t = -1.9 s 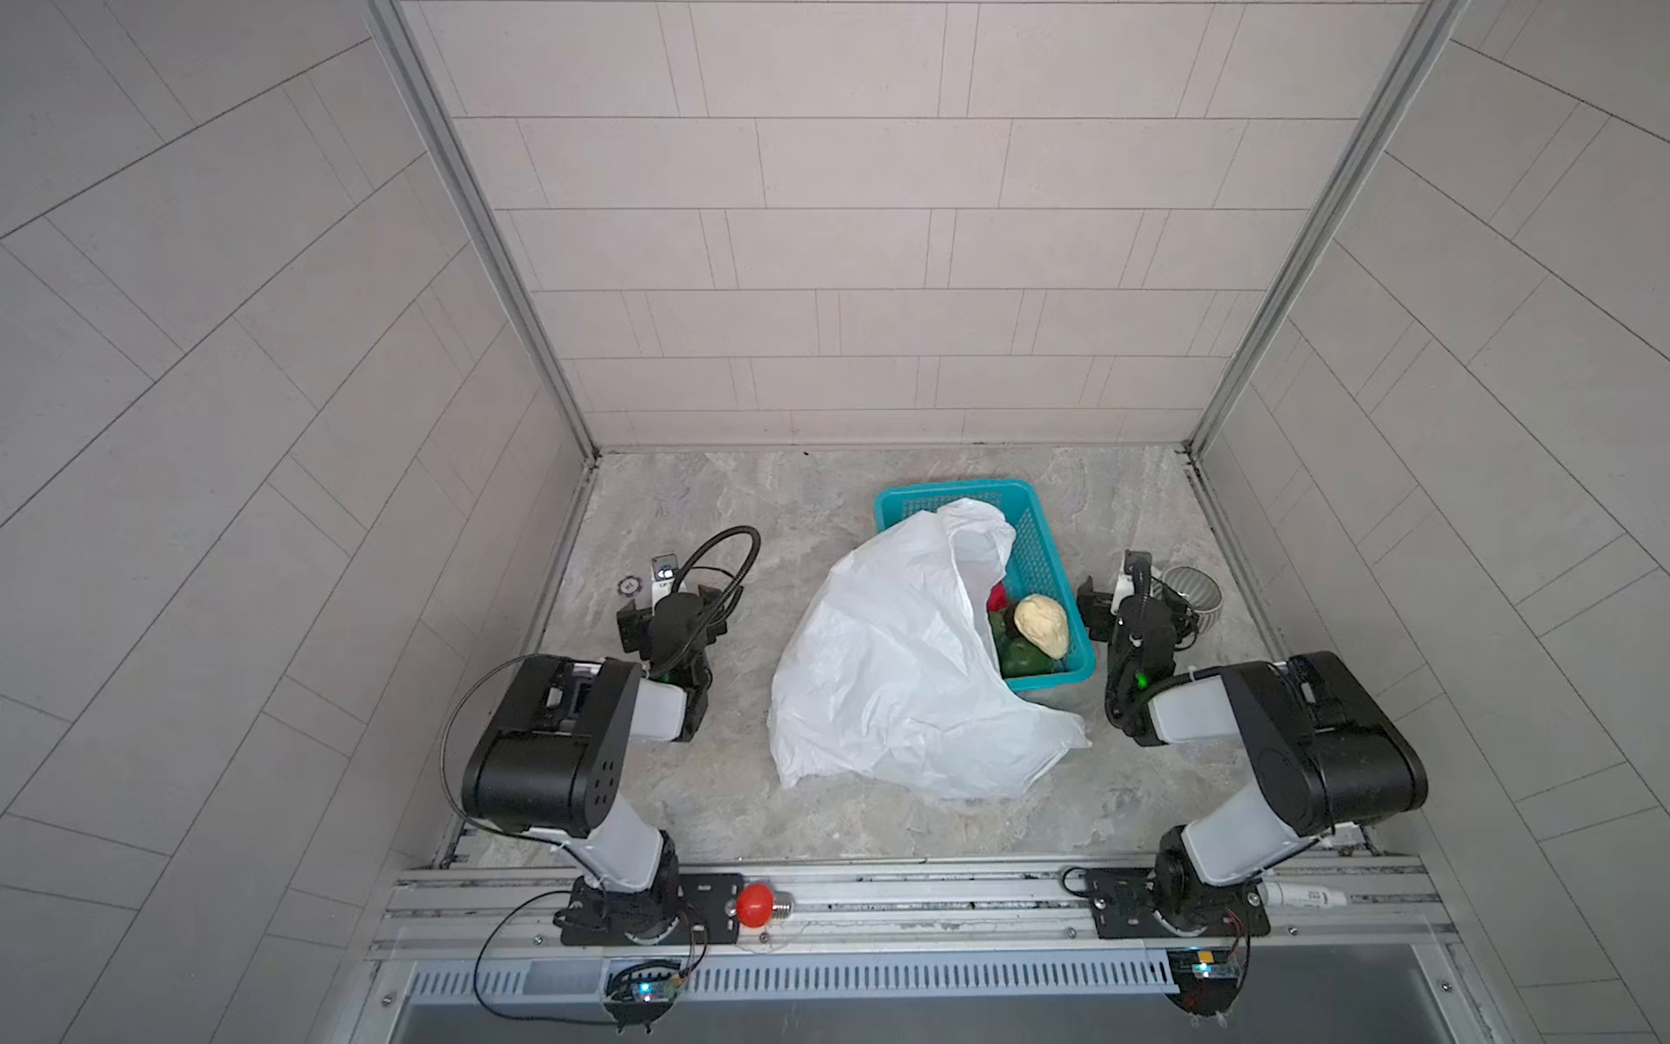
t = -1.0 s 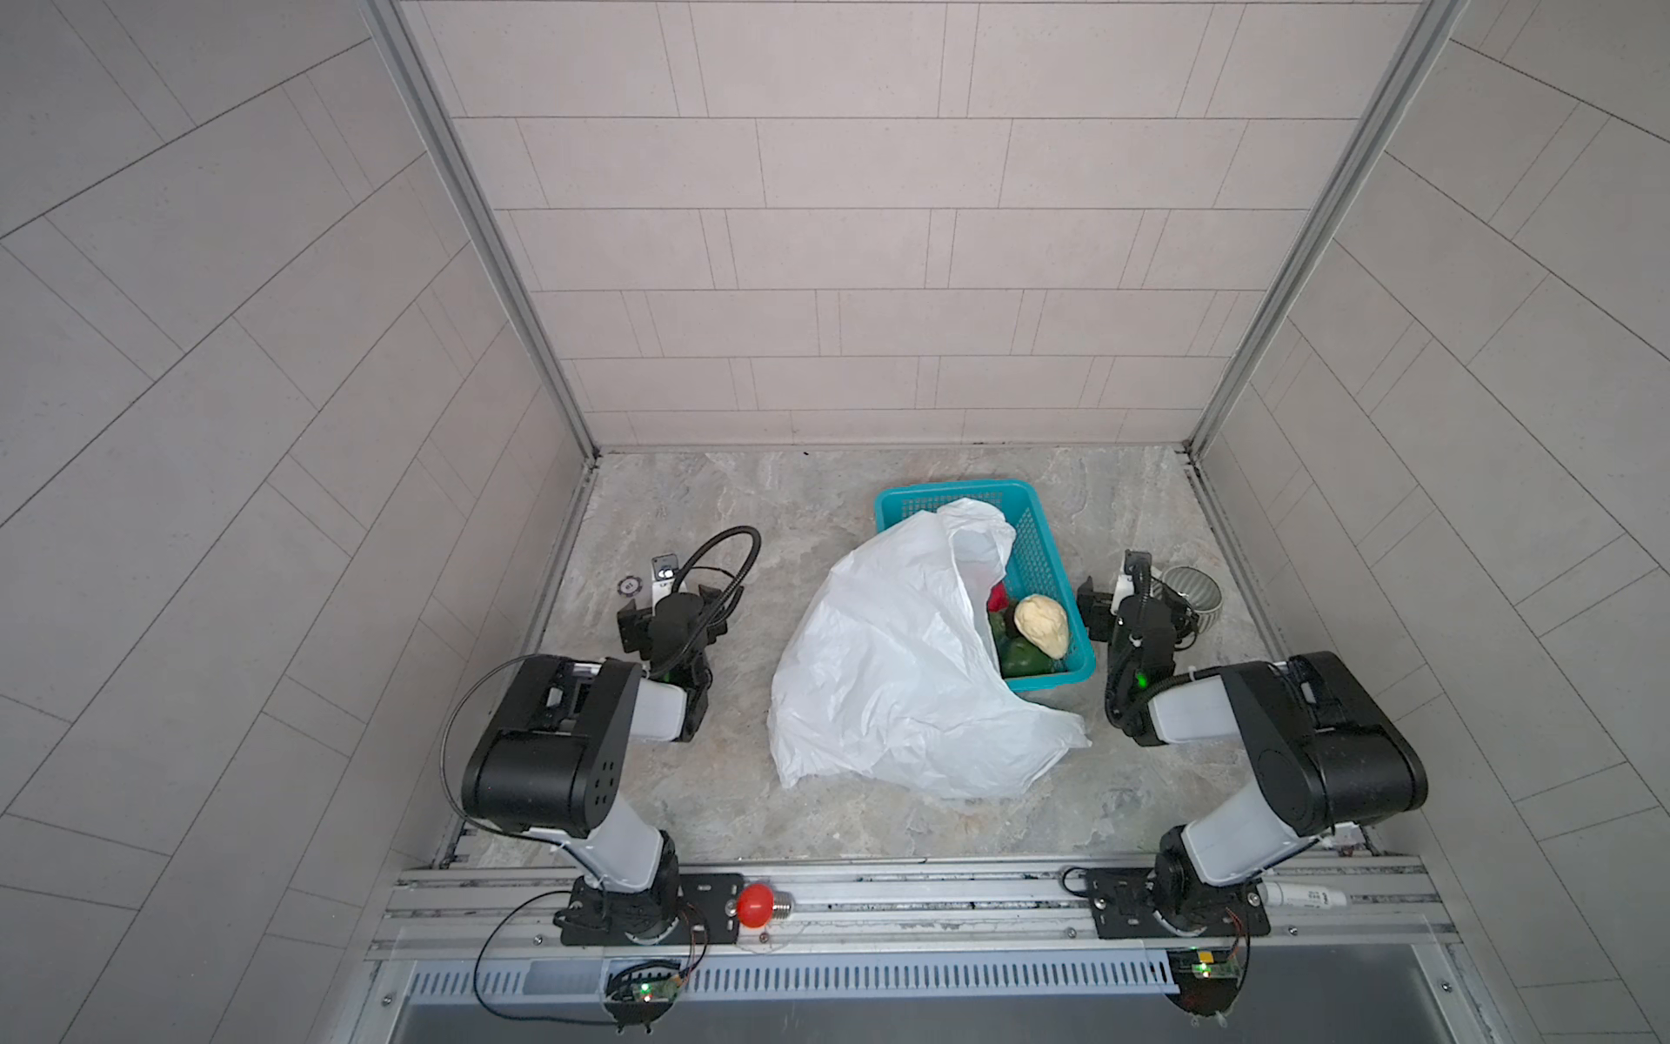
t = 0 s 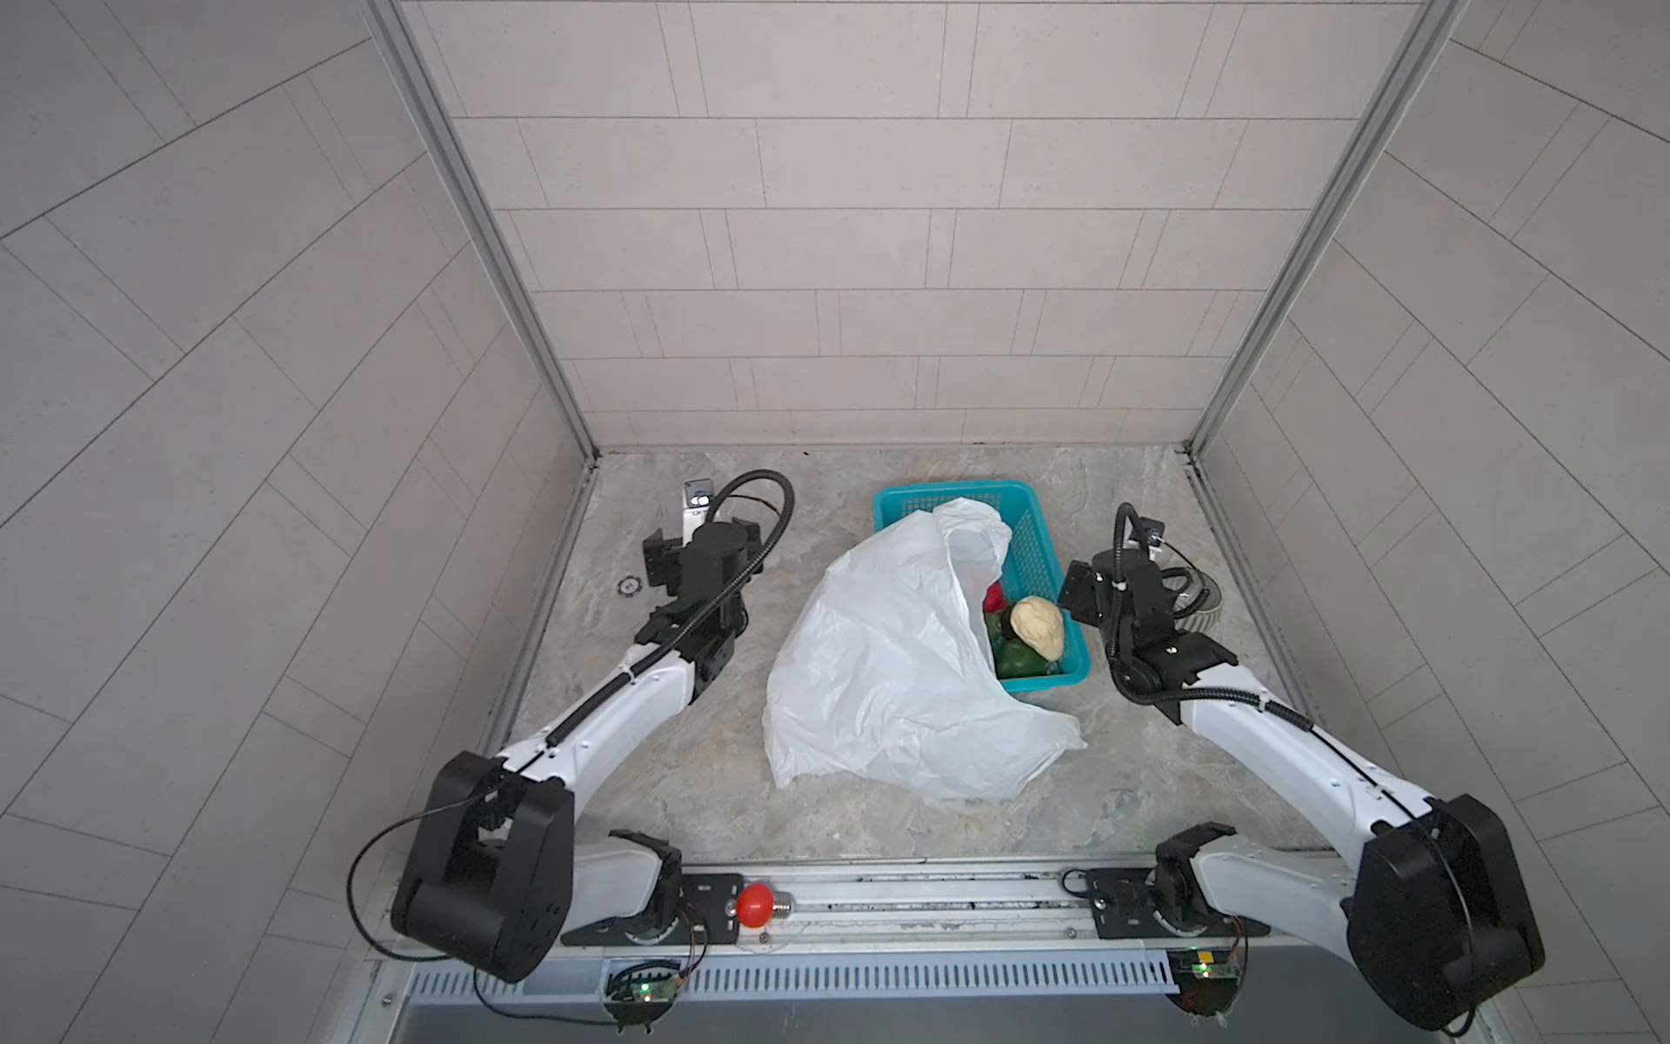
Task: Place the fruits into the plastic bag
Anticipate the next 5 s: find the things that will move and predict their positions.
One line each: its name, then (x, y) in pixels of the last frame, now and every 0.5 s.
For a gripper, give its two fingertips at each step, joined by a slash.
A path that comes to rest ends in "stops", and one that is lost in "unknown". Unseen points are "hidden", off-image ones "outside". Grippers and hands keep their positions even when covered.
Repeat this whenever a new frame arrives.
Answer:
white plastic bag: (900, 663) (900, 663) (900, 664) (898, 667) (875, 633) (869, 615) (864, 621) (882, 611) (890, 608) (887, 611) (873, 615)
left gripper: (673, 551)/(694, 551) (939, 572)/(955, 564) (972, 611)/(987, 603) (960, 611)/(967, 605) (891, 565)/(892, 568) (870, 547)/(870, 552) (866, 553)/(866, 559) (864, 569)/(864, 574) (809, 561)/(809, 566) (822, 559)/(822, 564) (821, 553)/(821, 559)
right gripper: (1070, 595)/(1078, 585) (1083, 611)/(1088, 600) (1077, 616)/(1082, 606) (1073, 616)/(1078, 606) (1031, 599)/(1034, 587) (970, 622)/(973, 611) (924, 598)/(924, 590) (918, 535)/(918, 530) (981, 532)/(981, 527) (989, 551)/(992, 540) (1024, 597)/(1030, 579)

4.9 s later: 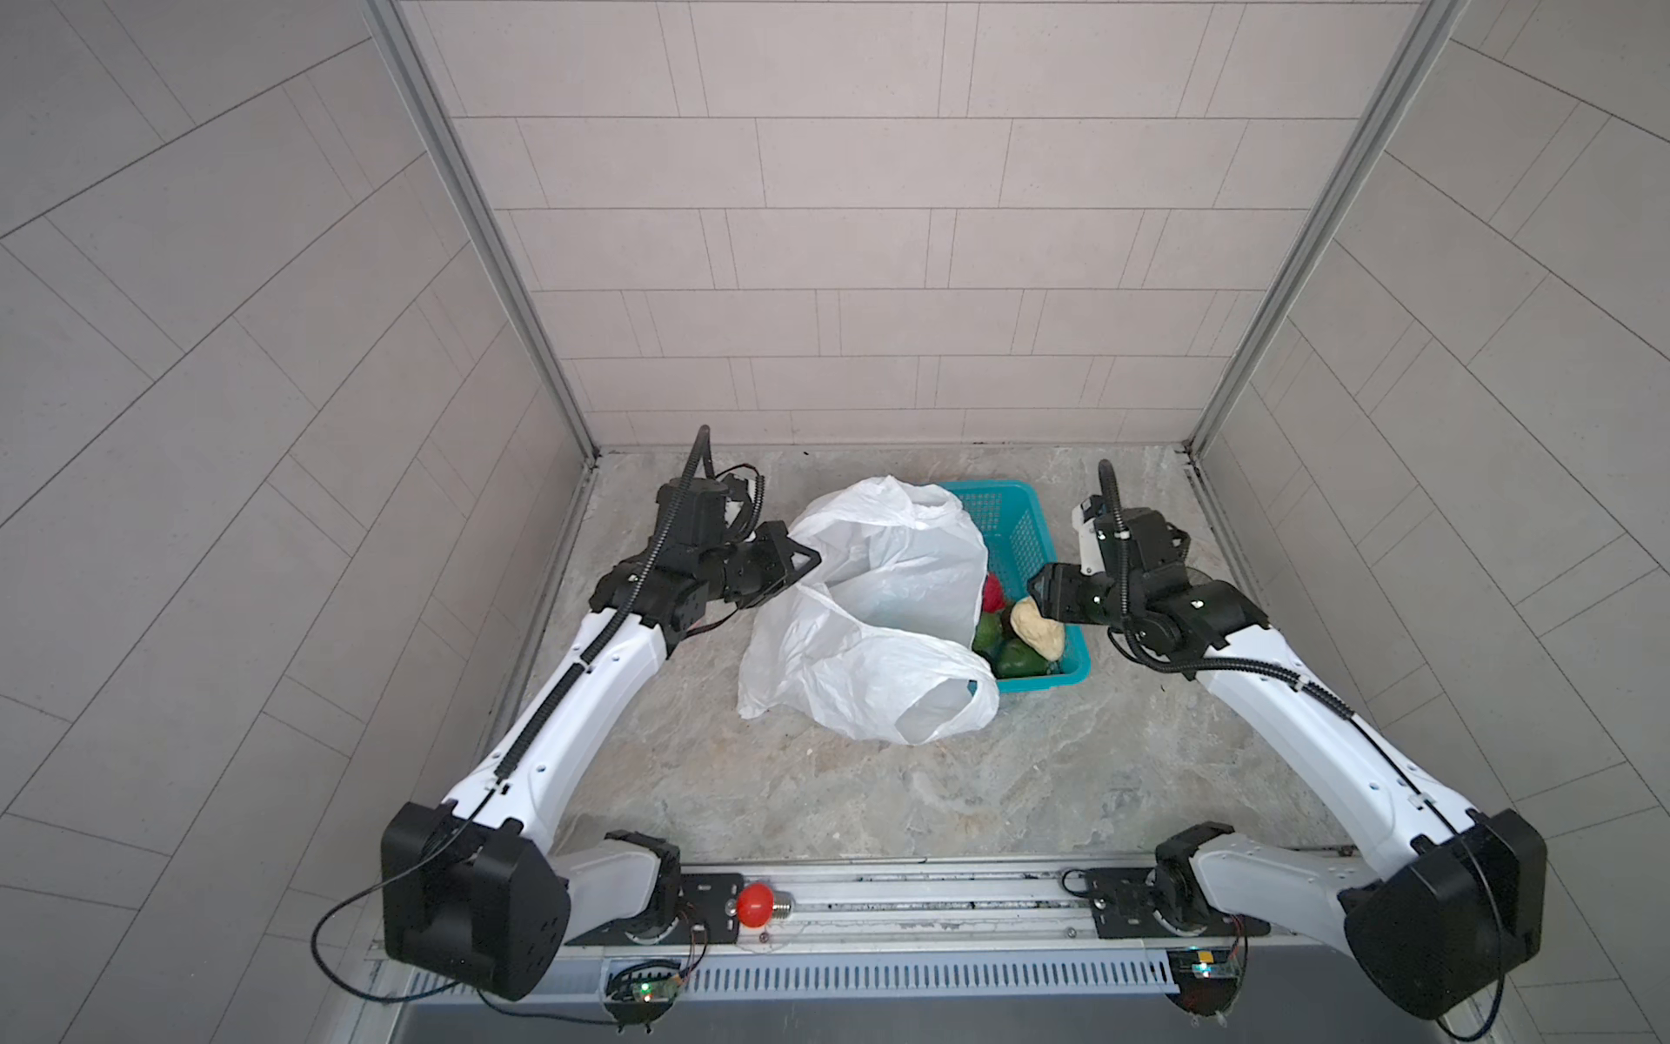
cream-colored fruit: (1036, 626) (1036, 626) (1036, 626) (978, 613) (932, 603) hidden hidden hidden hidden hidden hidden
left gripper: (822, 553)/(822, 559) (819, 553)/(819, 559) (822, 556)/(822, 561) (838, 560)/(838, 566) (856, 562)/(856, 567) (879, 556)/(879, 561) (878, 568)/(878, 573) (865, 571)/(865, 576) (853, 564)/(853, 569) stops
right gripper: (1028, 590)/(1031, 574) (1010, 624)/(1026, 598) (1012, 634)/(1036, 606) (956, 624)/(984, 595) (902, 618)/(931, 589) (870, 625)/(886, 596) (883, 615)/(890, 586) (947, 592)/(957, 579) (1013, 604)/(1022, 584) (973, 642)/(985, 607) (963, 639)/(981, 608)

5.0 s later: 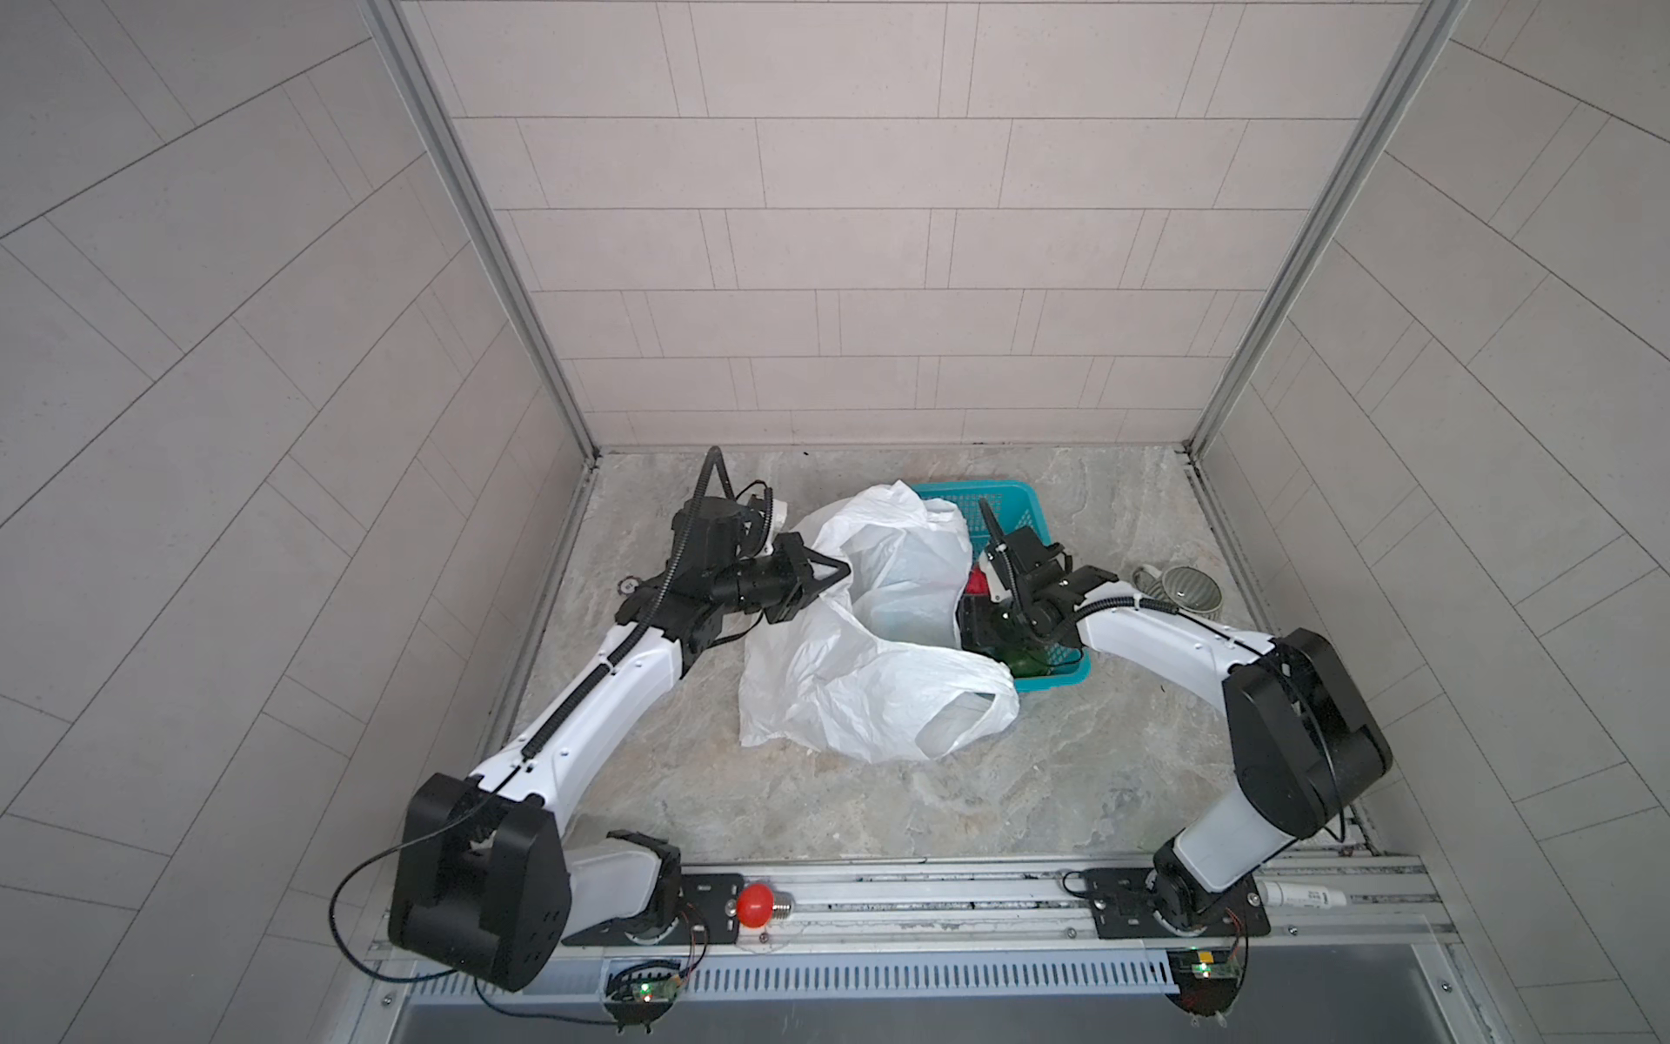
round green fruit: (978, 632) (998, 608) (1005, 590) hidden hidden hidden hidden hidden hidden hidden hidden
small dark brown fruit: hidden (1018, 621) (1018, 621) hidden hidden hidden (1018, 621) (1017, 621) (1012, 618) (1008, 612) (1011, 583)
right gripper: (963, 639)/(981, 608) (989, 622)/(1003, 589) (977, 610)/(988, 577) (918, 623)/(931, 594) (859, 637)/(874, 611) (928, 614)/(939, 589) (1012, 582)/(1020, 564) (1004, 622)/(1017, 593) (1000, 626)/(1013, 597) (997, 625)/(1011, 596) (997, 597)/(1012, 569)

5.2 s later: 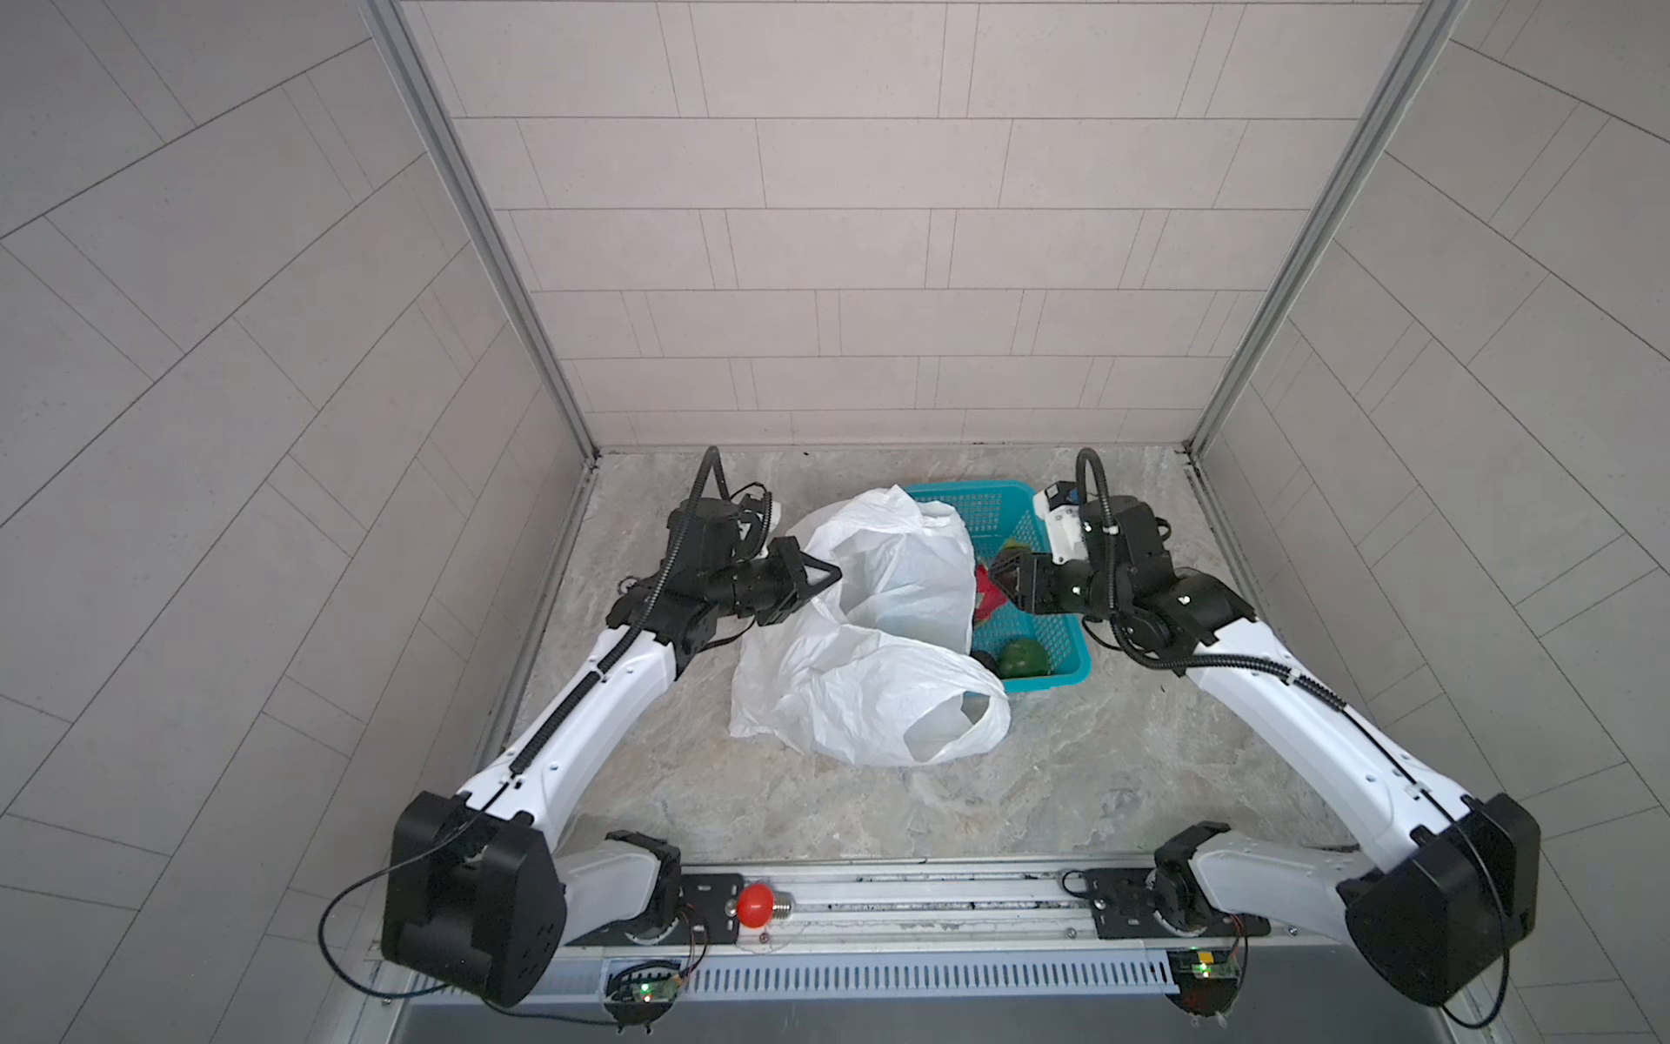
small dark brown fruit: (1012, 566) (869, 616) hidden hidden hidden hidden hidden hidden hidden hidden hidden
right gripper: (997, 579)/(1012, 553) (864, 629)/(879, 600) (848, 645)/(864, 621) (898, 613)/(908, 595) (941, 602)/(949, 587) (1007, 588)/(1015, 575) (994, 619)/(1004, 598) (946, 655)/(960, 625) (927, 659)/(947, 628) (965, 632)/(984, 603) (1020, 585)/(1052, 564)

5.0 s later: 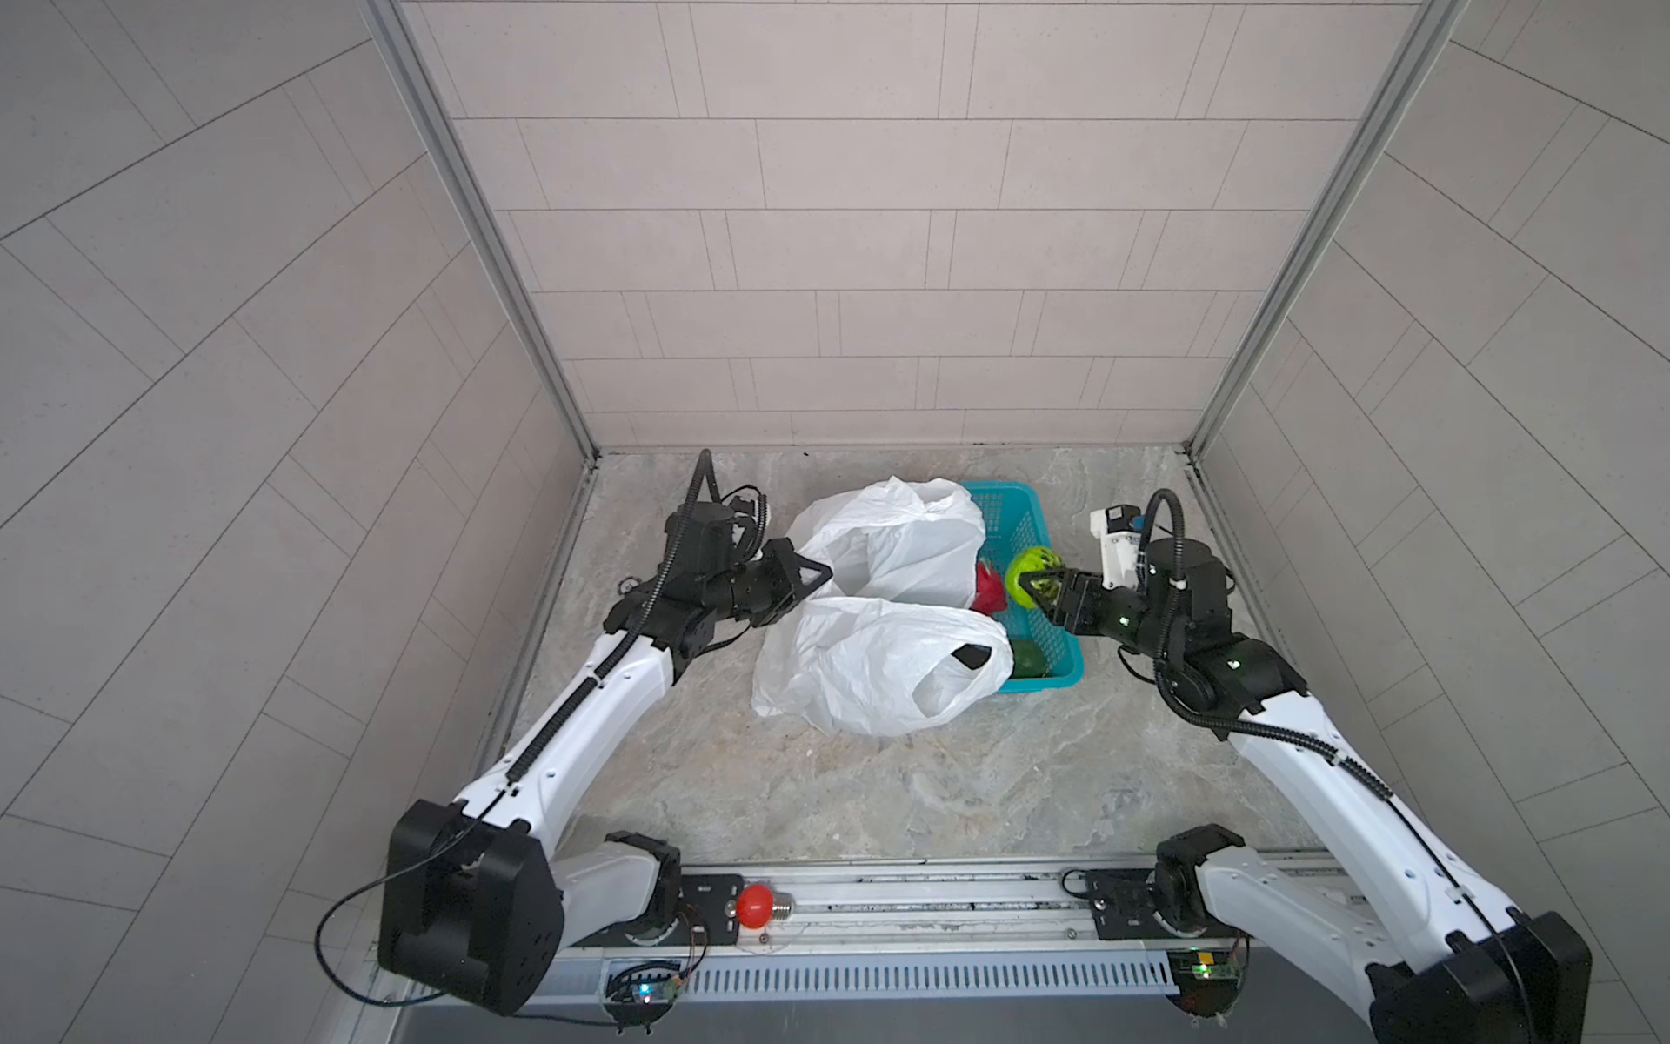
bumpy yellow-green fruit: (1033, 577) (914, 602) hidden (861, 699) hidden hidden hidden hidden hidden hidden hidden
green avocado: (1023, 658) (1023, 658) hidden (1023, 658) (1023, 658) (1023, 658) (1021, 656) (1020, 655) (1021, 641) (985, 615) (905, 597)
right gripper: (1020, 585)/(1052, 564) (905, 614)/(932, 589) (832, 642)/(851, 619) (845, 637)/(859, 616) (916, 606)/(929, 590) (975, 627)/(988, 606) (998, 649)/(1014, 623) (1003, 664)/(1021, 634) (1006, 652)/(1024, 620) (972, 626)/(993, 595) (897, 605)/(923, 578)

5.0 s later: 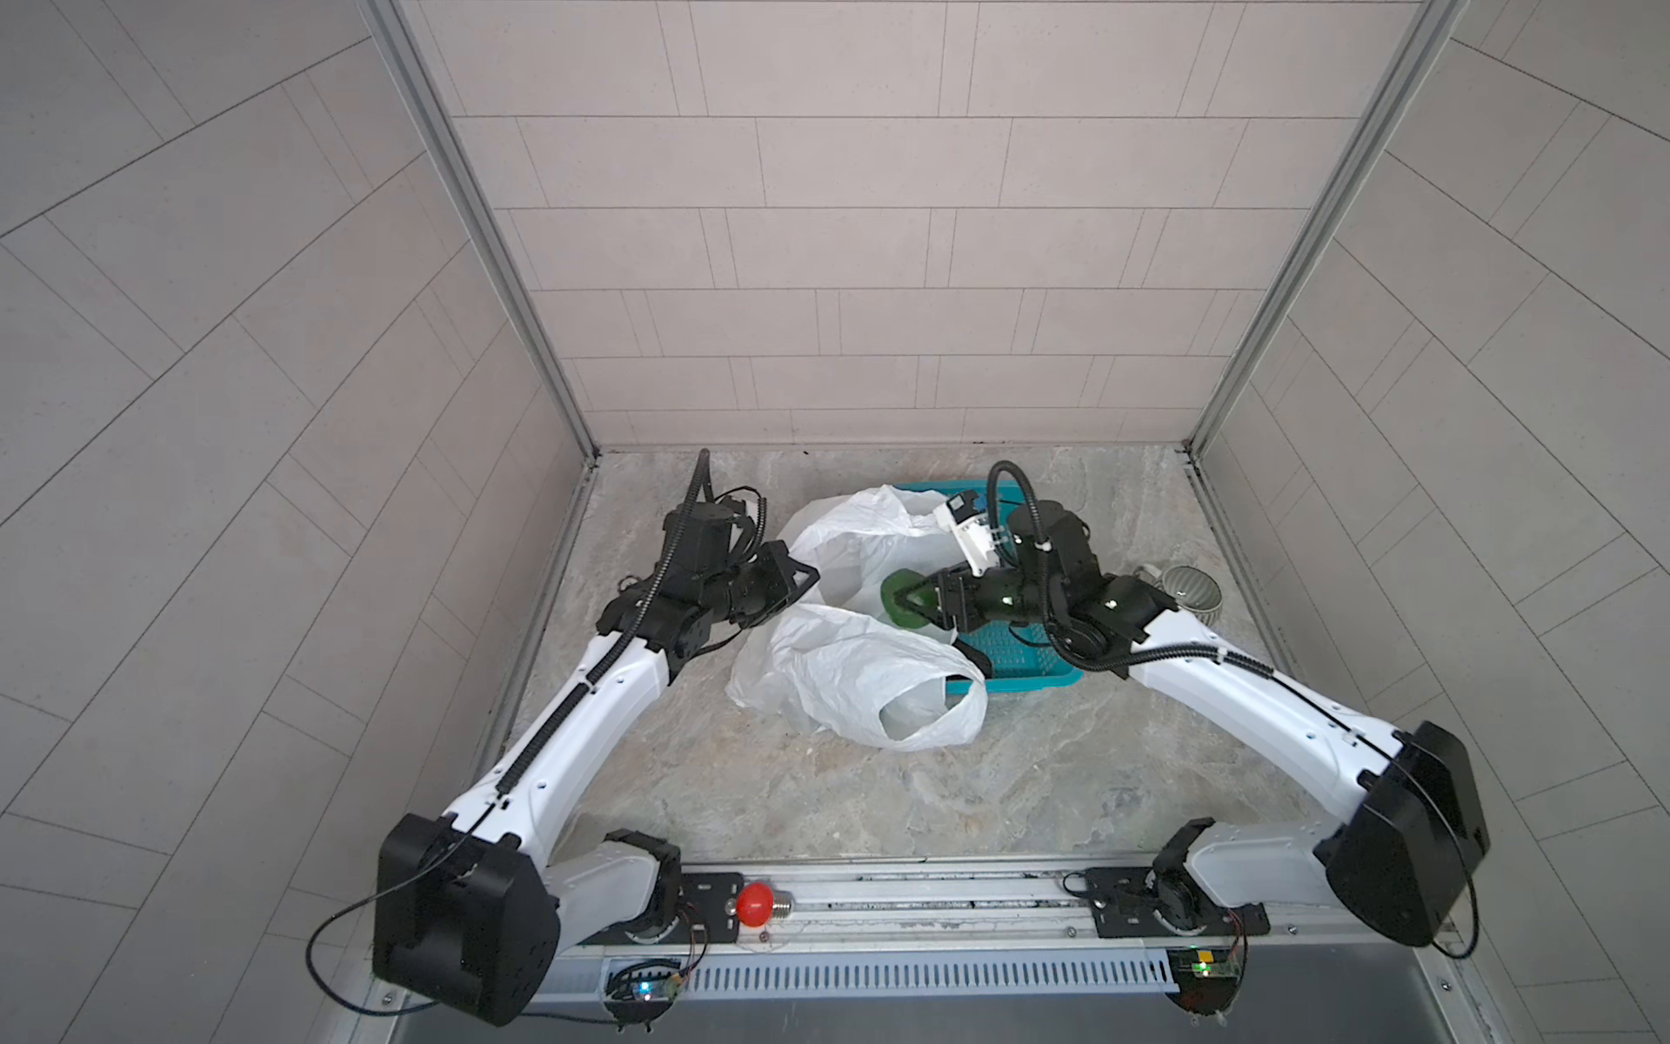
green avocado: (908, 598) (861, 587) hidden (843, 611) stops
black avocado: (968, 660) (968, 660) (968, 660) (968, 660) (968, 660) (968, 660) (968, 660) (1005, 595) (971, 603) hidden hidden
right gripper: (900, 606)/(926, 579) (851, 592)/(872, 564) (851, 572)/(869, 556) (946, 574)/(962, 562) (959, 625)/(972, 602) (950, 665)/(968, 639) (952, 668)/(971, 639) (994, 613)/(1010, 582) (965, 619)/(986, 592) (910, 619)/(931, 593) (913, 611)/(930, 589)

